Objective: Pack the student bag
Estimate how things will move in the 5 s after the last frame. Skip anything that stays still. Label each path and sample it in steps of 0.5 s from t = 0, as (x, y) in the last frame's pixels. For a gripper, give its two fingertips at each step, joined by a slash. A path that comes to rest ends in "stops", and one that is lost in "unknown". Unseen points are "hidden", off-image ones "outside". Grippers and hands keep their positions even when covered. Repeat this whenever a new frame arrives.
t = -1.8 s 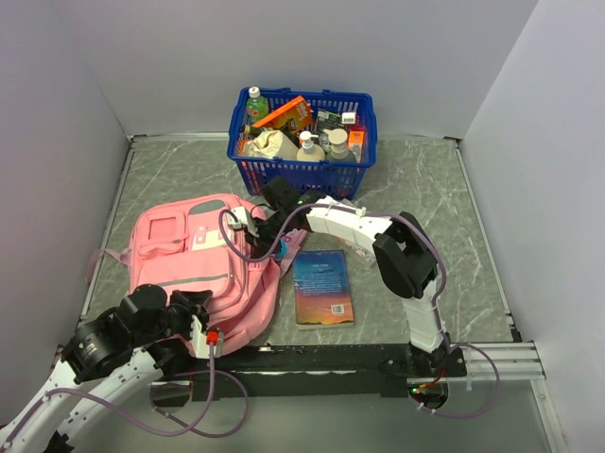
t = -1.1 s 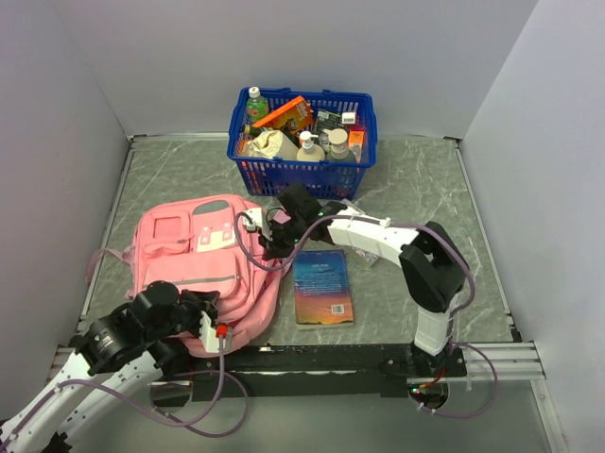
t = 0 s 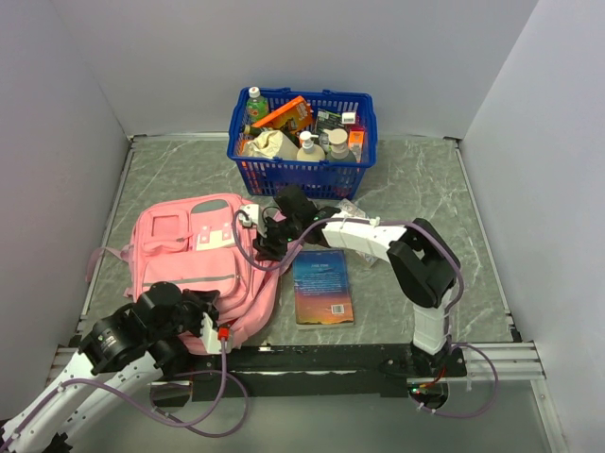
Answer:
pink backpack: (203, 268) (203, 268) (205, 267) (212, 263) (219, 260) (222, 261) (223, 261) (223, 260) (227, 252) (228, 247) (226, 247)
robot's left gripper: (218, 295)/(218, 295) (218, 296)/(218, 296) (218, 296)/(218, 296) (230, 286)/(230, 286) (236, 275)/(236, 275) (248, 269)/(248, 269) (227, 244)/(243, 279) (211, 265)/(217, 301) (219, 285)/(219, 287) (250, 256)/(250, 258) (199, 240)/(210, 271)
robot's right gripper: (256, 260)/(256, 247) (253, 261)/(253, 251) (254, 258)/(254, 258) (264, 255)/(264, 255) (269, 282)/(269, 282) (270, 287)/(270, 287) (267, 288)/(267, 288) (274, 282)/(274, 282) (280, 273)/(280, 273) (277, 262)/(277, 262) (283, 266)/(283, 266)

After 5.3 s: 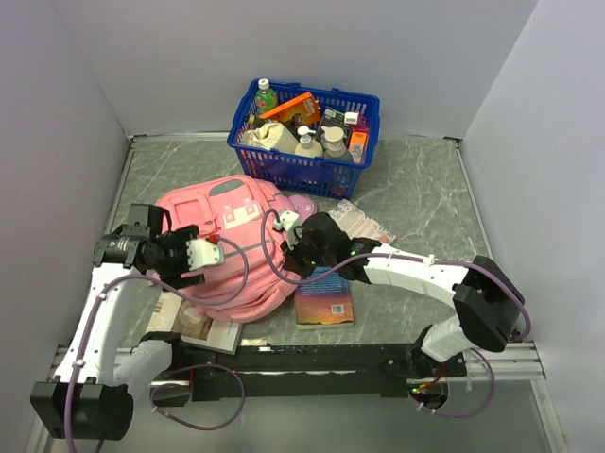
pink backpack: (227, 246) (227, 248) (227, 250) (228, 252) (220, 252) (204, 250) (213, 245) (207, 246) (210, 251) stops
white book with coffee cup photo: (196, 319) (196, 319) (196, 319) (196, 319) (198, 318) (203, 319) (208, 320) stops
robot's left gripper: (187, 249)/(190, 280) (198, 257)/(196, 284) (200, 269)/(200, 269) (204, 273)/(204, 273) (202, 251)/(202, 252) (213, 266)/(213, 267) (223, 262)/(223, 262) (217, 270)/(217, 271) (204, 267)/(212, 290) (208, 207)/(224, 228) (255, 195)/(269, 210)
robot's right gripper: (285, 265)/(285, 265) (284, 265)/(284, 265) (280, 262)/(280, 262) (255, 273)/(255, 273) (242, 235)/(242, 235) (246, 270)/(246, 270) (230, 284)/(230, 284) (228, 300)/(242, 273) (292, 226)/(315, 224) (291, 230)/(314, 239) (295, 227)/(318, 238)

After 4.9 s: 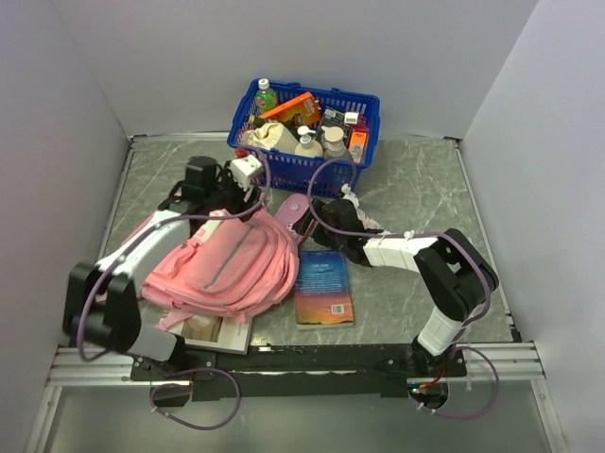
pink backpack: (210, 254) (210, 255) (210, 256) (210, 257) (210, 258) (212, 257) (192, 258) (173, 259) stops
pink pencil case: (285, 228) (285, 228) (287, 228) (289, 231) (287, 234) (285, 233) (274, 232) (266, 231) (267, 233) (282, 246) (287, 253)
blue and orange book: (322, 288) (322, 288) (322, 288) (325, 292) (327, 296) (327, 297) stops
white book with coffee cup photo: (208, 320) (208, 320) (208, 320) (208, 320) (207, 320) (206, 320) (190, 319) (177, 319) stops
robot's left gripper: (247, 190)/(262, 206) (271, 183)/(284, 196) (275, 208)/(287, 222) (282, 217)/(291, 232) (289, 227)/(292, 244) (306, 248)/(303, 265) (274, 241)/(274, 255) (273, 212)/(276, 225) (258, 220)/(265, 230) (275, 236)/(278, 243) (280, 243)/(282, 250)
robot's right gripper: (294, 226)/(316, 236) (295, 222)/(317, 233) (287, 223)/(309, 234) (290, 227)/(312, 238) (295, 231)/(314, 243) (302, 236)/(322, 249) (309, 239)/(328, 252) (307, 237)/(328, 249) (302, 235)/(324, 246) (292, 229)/(312, 241) (282, 235)/(296, 244)

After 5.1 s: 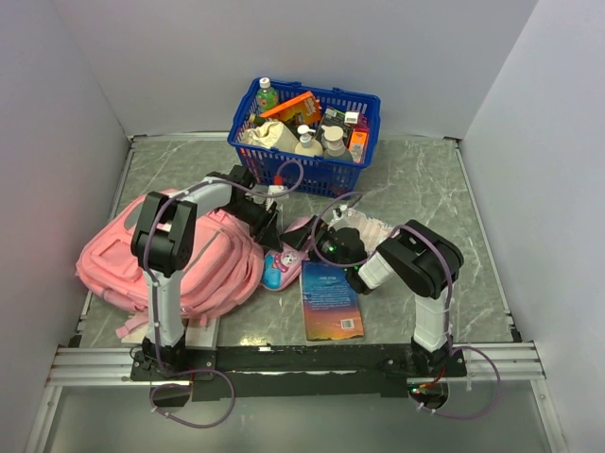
pink backpack: (173, 256) (172, 255) (170, 254) (170, 253) (170, 252) (186, 240) (202, 243) (204, 243) (205, 245) stops
pink pencil case: (287, 254) (291, 246) (297, 236) (296, 235) (294, 236) (278, 215) hidden hidden hidden hidden hidden
white book with coffee cup photo: (177, 319) (177, 319) (177, 319) (177, 319) (178, 318) (192, 315) stops
robot's left gripper: (282, 244)/(283, 251) (281, 237)/(283, 245) (251, 248)/(251, 271) (232, 259)/(235, 282) (237, 271)/(237, 271) (237, 221)/(237, 221) (236, 227)/(236, 227) (241, 222)/(241, 222) (242, 235)/(242, 235) (241, 239)/(241, 239) (238, 243)/(238, 243)
robot's right gripper: (281, 235)/(295, 244) (283, 237)/(289, 240) (289, 227)/(296, 229) (294, 220)/(301, 221) (296, 218)/(302, 220) (274, 205)/(282, 208) (251, 196)/(260, 201) (224, 225)/(245, 235) (267, 225)/(288, 223) (279, 227)/(279, 227) (267, 226)/(267, 226)

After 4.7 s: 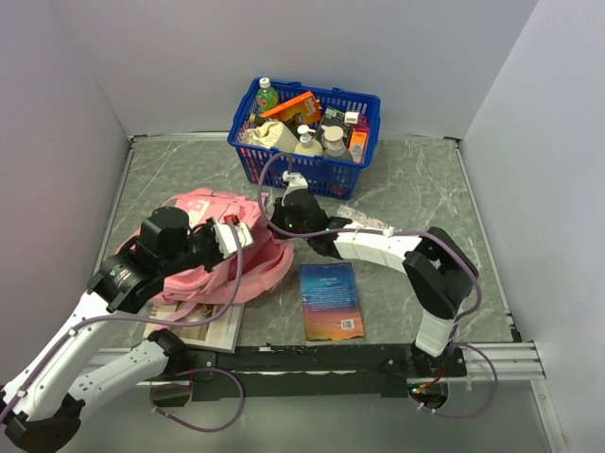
pink backpack: (204, 246) (208, 250) (206, 247) (201, 242) (202, 240) (202, 240) (204, 236) (205, 234) (205, 236) (204, 240) (203, 243)
robot's left gripper: (241, 240)/(241, 240) (238, 244)/(238, 244) (244, 243)/(244, 243) (252, 211)/(267, 237) (236, 254)/(241, 287) (237, 276)/(236, 304) (239, 279)/(239, 279) (240, 257)/(240, 257) (237, 263)/(237, 263) (238, 264)/(238, 264) (232, 273)/(232, 273)
robot's right gripper: (269, 225)/(269, 225) (271, 225)/(271, 225) (260, 239)/(269, 236) (268, 278)/(285, 265) (248, 301)/(268, 281) (255, 300)/(274, 284) (259, 298)/(276, 284) (241, 273)/(259, 260) (242, 273)/(256, 264) (246, 278)/(266, 265) (281, 255)/(299, 248)

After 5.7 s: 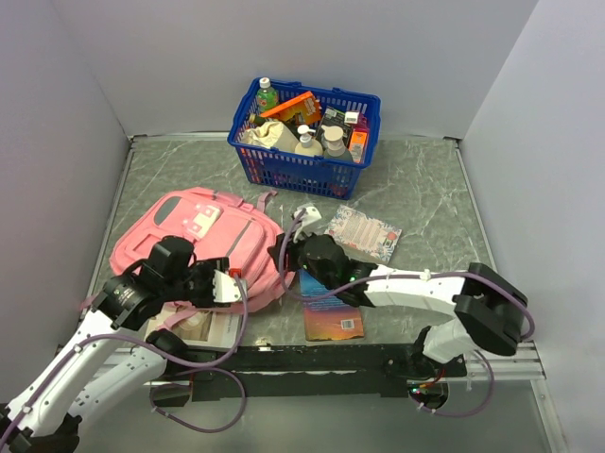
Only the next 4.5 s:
pink backpack: (202, 248) (200, 247) (198, 246) (196, 245) (197, 244) (204, 244) (211, 243) (217, 243) (223, 243) (221, 235)
white book with coffee cup photo: (195, 317) (194, 317) (194, 317) (194, 317) (193, 317) (191, 315) (188, 314) (186, 312) (187, 312) (178, 312)
robot's left gripper: (229, 272)/(229, 292) (247, 248)/(251, 268) (248, 253)/(248, 253) (246, 255)/(247, 258) (242, 240)/(250, 262) (238, 248)/(238, 248) (250, 232)/(250, 232) (249, 241)/(249, 241) (249, 237)/(249, 237) (247, 235)/(247, 235)
robot's right gripper: (268, 249)/(284, 241) (281, 257)/(296, 250) (299, 259)/(314, 254) (299, 257)/(314, 253) (298, 257)/(313, 253) (299, 260)/(313, 256) (293, 259)/(307, 253) (263, 265)/(285, 246) (247, 277)/(258, 246) (231, 281)/(228, 250)

